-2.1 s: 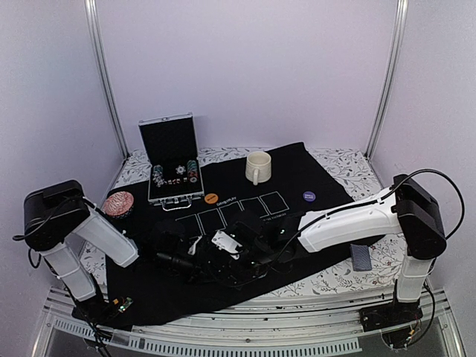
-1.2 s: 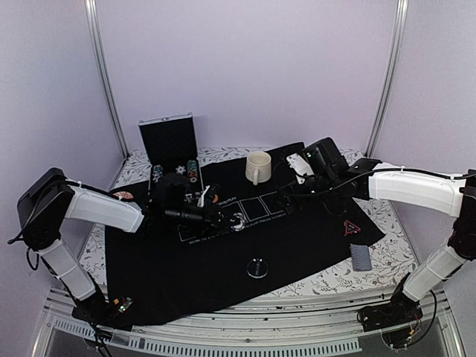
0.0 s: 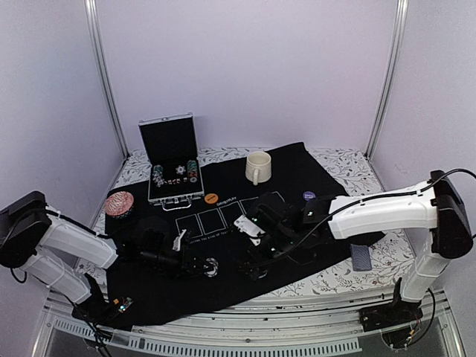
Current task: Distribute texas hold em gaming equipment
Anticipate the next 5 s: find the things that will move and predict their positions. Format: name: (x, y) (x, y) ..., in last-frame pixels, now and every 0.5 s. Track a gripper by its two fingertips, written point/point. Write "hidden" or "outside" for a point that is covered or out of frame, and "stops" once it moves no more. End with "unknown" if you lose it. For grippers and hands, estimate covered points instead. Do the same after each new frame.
white and purple poker chips: (210, 267) hidden hidden hidden (218, 265) (220, 265) (221, 265) (221, 264) (223, 266) (227, 270) (228, 271)
robot's left gripper: (209, 271)/(212, 269) (214, 272)/(217, 269) (215, 272)/(218, 269) (213, 271)/(220, 263) (205, 265)/(217, 256) (197, 255)/(209, 251) (205, 263)/(211, 262) (210, 264)/(214, 263) (210, 263)/(214, 263) (207, 260)/(211, 259) (191, 247)/(196, 246)
robot's right gripper: (236, 270)/(257, 248) (212, 279)/(225, 252) (213, 277)/(220, 258) (217, 271)/(223, 257) (219, 270)/(227, 253) (226, 265)/(239, 247) (237, 274)/(248, 259) (235, 270)/(242, 261) (224, 268)/(231, 260) (217, 271)/(227, 259) (210, 272)/(223, 254)

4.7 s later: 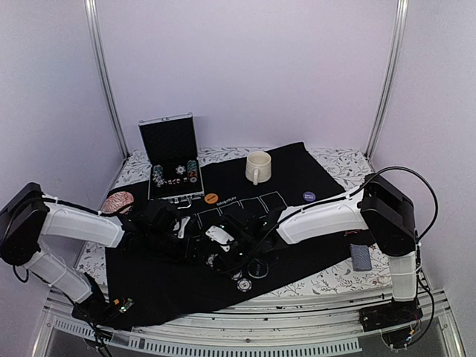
robot's left gripper: (202, 259)/(207, 258) (186, 243)/(191, 242) (201, 255)/(213, 256) (205, 262)/(219, 266) (212, 259)/(224, 263) (208, 251)/(221, 256) (175, 148)/(189, 146) (186, 157)/(196, 163) (192, 162)/(197, 173) (189, 168)/(193, 177) (189, 173)/(192, 181)
robot's right gripper: (215, 272)/(226, 258) (211, 271)/(224, 252) (242, 273)/(259, 261) (244, 295)/(256, 291) (236, 289)/(246, 286) (240, 272)/(253, 268) (265, 209)/(280, 205) (272, 212)/(287, 205) (272, 213)/(288, 205) (272, 216)/(288, 208) (272, 218)/(288, 210)

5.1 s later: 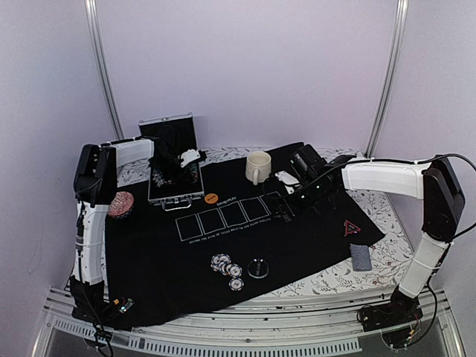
robot's right gripper: (272, 218)/(288, 210) (273, 219)/(289, 211) (273, 221)/(288, 213) (273, 223)/(289, 215) (272, 222)/(288, 215) (273, 223)/(289, 215) (272, 224)/(288, 216) (272, 225)/(288, 217) (272, 226)/(289, 218) (274, 229)/(290, 221) (274, 230)/(290, 222)

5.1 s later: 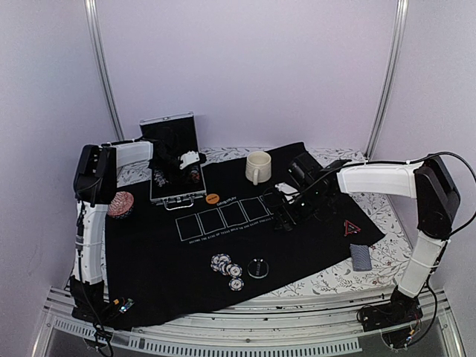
black and red poker chips: (195, 177) (195, 177) (195, 177) (195, 177) hidden (210, 143) (221, 163) (232, 183) hidden hidden hidden
robot's left gripper: (190, 170)/(193, 184) (192, 172)/(195, 185) (193, 175)/(195, 184) (193, 174)/(194, 182) (187, 148)/(191, 154) (223, 164)/(228, 160) (232, 185)/(237, 179) stops
robot's right gripper: (274, 230)/(290, 222) (274, 232)/(290, 224) (274, 232)/(291, 225) (274, 234)/(291, 227) (275, 226)/(292, 218) (266, 168)/(285, 158) (243, 173)/(257, 159) (233, 185)/(242, 170) (228, 189)/(235, 175) (228, 191)/(233, 180) (229, 189)/(233, 181)

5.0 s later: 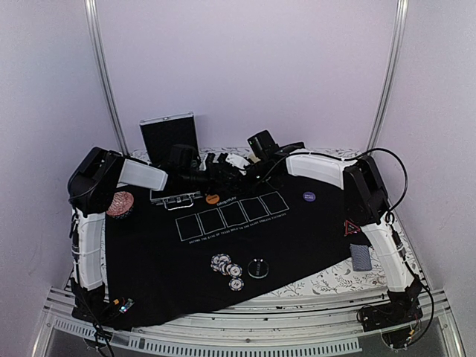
robot's left gripper: (231, 185)/(234, 179) (230, 184)/(234, 178) (227, 187)/(232, 182) (225, 189)/(231, 185) (220, 191)/(231, 184) (216, 189)/(228, 183) (213, 188)/(221, 180) (208, 177)/(216, 170) (201, 165)/(210, 158) (190, 163)/(199, 156) (189, 164)/(199, 157)

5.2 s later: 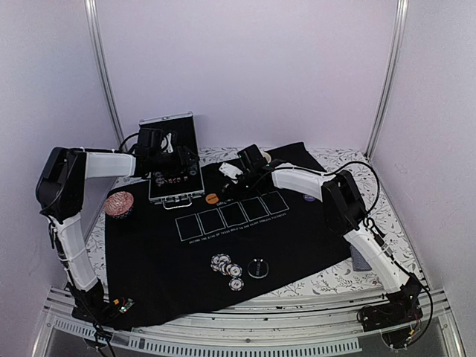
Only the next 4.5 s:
robot's left gripper: (188, 165)/(198, 158) (187, 166)/(197, 160) (185, 160)/(196, 154) (170, 157)/(185, 155) (180, 145)/(191, 151) (195, 160)/(201, 168) (188, 161)/(193, 168) (188, 168)/(193, 175) stops
robot's right gripper: (224, 196)/(231, 185) (218, 201)/(229, 181) (210, 192)/(221, 170) (238, 155)/(257, 133) (284, 188)/(306, 170) (296, 182)/(318, 171) (292, 186)/(312, 177) stops

